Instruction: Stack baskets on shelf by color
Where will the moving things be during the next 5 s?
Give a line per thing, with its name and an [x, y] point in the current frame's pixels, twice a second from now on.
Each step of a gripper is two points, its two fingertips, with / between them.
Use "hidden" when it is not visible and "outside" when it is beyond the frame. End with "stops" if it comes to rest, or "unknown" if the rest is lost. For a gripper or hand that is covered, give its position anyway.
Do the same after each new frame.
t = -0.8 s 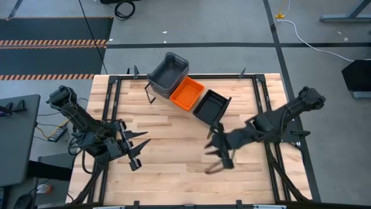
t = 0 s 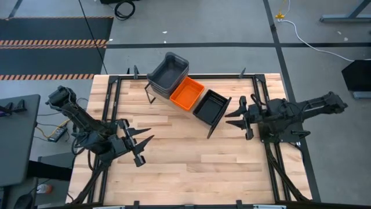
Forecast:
robot's left gripper: [151, 128]/[154, 135] [151, 129]/[154, 135] [152, 130]/[155, 136] [158, 146]/[159, 149] [176, 137]/[176, 137] [160, 118]/[160, 118] [151, 120]/[151, 120] [145, 120]/[145, 120] [142, 122]/[142, 122] [141, 129]/[141, 129] [143, 121]/[143, 121]
robot's right gripper: [225, 121]/[224, 116] [226, 121]/[225, 117] [229, 123]/[228, 120] [228, 124]/[228, 122] [228, 123]/[228, 122] [228, 122]/[228, 121] [228, 122]/[228, 121] [228, 122]/[228, 121] [228, 122]/[228, 121] [228, 120]/[228, 119] [229, 127]/[229, 126]

